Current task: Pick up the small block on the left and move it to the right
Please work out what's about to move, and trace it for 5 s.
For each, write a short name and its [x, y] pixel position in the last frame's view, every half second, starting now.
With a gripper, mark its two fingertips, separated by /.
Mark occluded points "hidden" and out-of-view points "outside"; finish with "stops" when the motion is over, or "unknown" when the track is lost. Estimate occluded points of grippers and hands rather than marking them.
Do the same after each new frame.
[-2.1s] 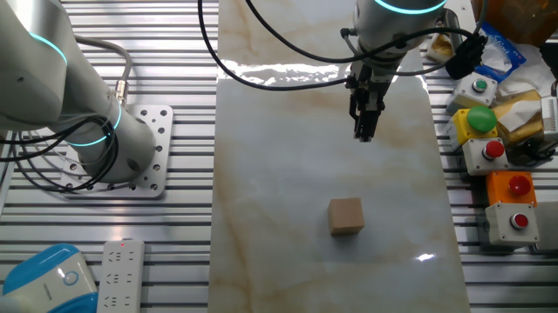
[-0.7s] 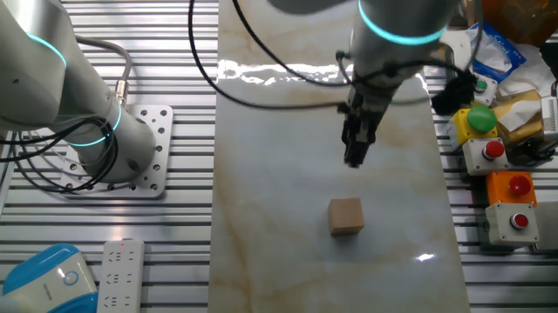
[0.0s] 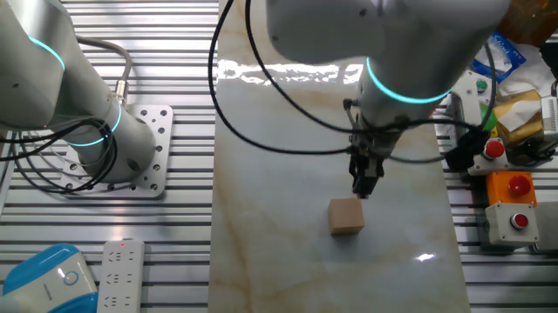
gripper: [357, 151]/[358, 190] [359, 161]/[364, 201] [356, 168]/[362, 209] [356, 168]/[362, 209] [354, 168]/[360, 209] [355, 167]/[360, 210] [356, 162]/[361, 214] [356, 162]/[360, 214] [359, 168]/[364, 219] [363, 181]/[369, 230] [364, 184]/[369, 232]

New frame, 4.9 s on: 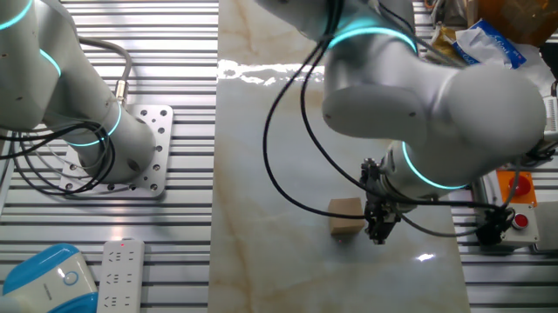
small wooden block: [346, 217] [346, 216] [346, 215] [345, 214] [344, 210] [344, 205] [345, 184] [355, 140] [364, 101] [365, 71] [360, 70]
gripper: [365, 182]/[370, 230] [359, 185]/[365, 233] [359, 185]/[364, 233] [359, 193]/[362, 226] [358, 196]/[361, 223] [356, 187]/[359, 215] [360, 169]/[362, 197] [373, 122]/[373, 148] [380, 79]/[379, 102] [381, 57]/[379, 78] [374, 56]/[371, 77]

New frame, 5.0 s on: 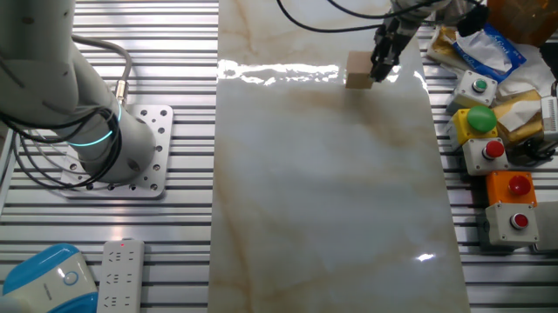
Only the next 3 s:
gripper: [374, 56]/[371, 77] [369, 57]/[366, 77] [369, 57]/[366, 78] [369, 56]/[366, 78] [370, 52]/[367, 80] [368, 54]/[366, 82] [363, 92]/[364, 112]

